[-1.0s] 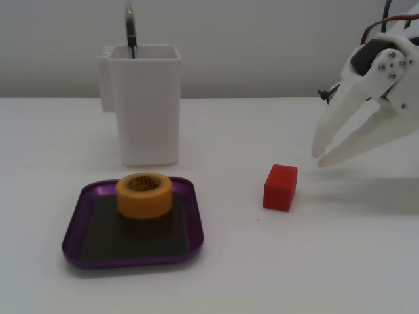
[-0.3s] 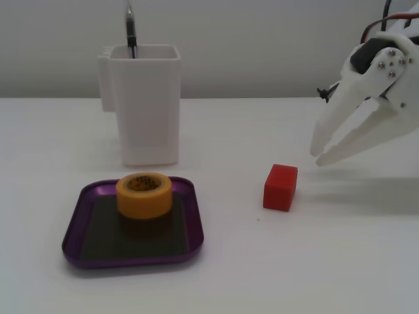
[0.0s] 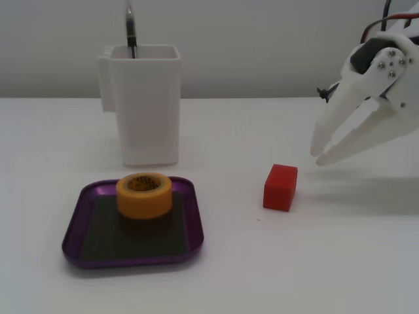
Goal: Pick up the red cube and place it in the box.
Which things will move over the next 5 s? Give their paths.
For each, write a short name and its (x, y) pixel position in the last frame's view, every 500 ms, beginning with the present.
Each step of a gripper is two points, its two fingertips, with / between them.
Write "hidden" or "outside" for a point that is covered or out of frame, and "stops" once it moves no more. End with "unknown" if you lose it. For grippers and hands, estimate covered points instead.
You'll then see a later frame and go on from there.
red cube: (280, 188) (280, 188) (280, 188) (280, 188) (283, 188) (287, 188) (288, 180) (279, 144) (218, 155) (149, 205) (149, 207)
white gripper: (314, 155)/(318, 164) (317, 159)/(321, 167) (298, 70)/(314, 90) (262, 138)/(321, 156) (259, 168)/(317, 181) (264, 188)/(312, 196) (267, 196)/(306, 202) (263, 159)/(299, 173) (197, 169)/(235, 190) (120, 220)/(161, 234) (120, 222)/(160, 235)

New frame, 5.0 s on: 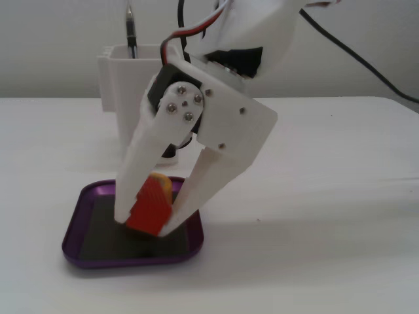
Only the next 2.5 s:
red cube: (149, 207) (132, 226) (111, 230) stops
white gripper: (120, 222)/(160, 235) (115, 219)/(158, 234) (117, 166)/(161, 182) (178, 160)/(214, 176) (239, 153)/(267, 171) (301, 147)/(320, 165)

